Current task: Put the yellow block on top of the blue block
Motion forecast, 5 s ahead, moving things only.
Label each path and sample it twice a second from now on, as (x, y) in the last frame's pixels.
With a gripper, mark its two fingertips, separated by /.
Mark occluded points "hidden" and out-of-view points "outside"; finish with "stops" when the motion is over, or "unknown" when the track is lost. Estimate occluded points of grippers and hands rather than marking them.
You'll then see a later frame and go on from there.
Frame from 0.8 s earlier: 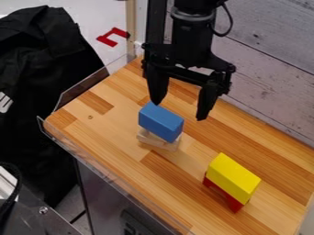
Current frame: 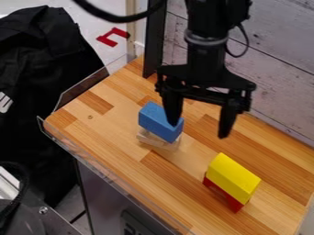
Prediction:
yellow block: (233, 178) (233, 178) (233, 178) (233, 178) (233, 178) (233, 178) (233, 178) (233, 178) (232, 179) (228, 177) (204, 121)
black robot gripper: (173, 126)/(222, 138) (199, 161)/(248, 157) (216, 185)/(257, 170) (216, 190)/(255, 170) (217, 193)/(254, 170) (217, 198)/(251, 173) (222, 197)/(253, 175) (227, 191)/(256, 166) (223, 195)/(246, 173) (216, 194)/(237, 174) (190, 135)/(210, 117)

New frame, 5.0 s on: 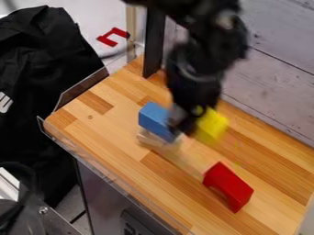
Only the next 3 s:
yellow block: (204, 121) (175, 106) (172, 106) (169, 106) (166, 107) (164, 106) (162, 105)
black robot gripper: (190, 135)/(210, 117) (163, 120)/(182, 101) (161, 121)/(179, 101) (159, 122)/(177, 101) (158, 123)/(174, 101) (155, 121)/(172, 100) (153, 120)/(171, 99)

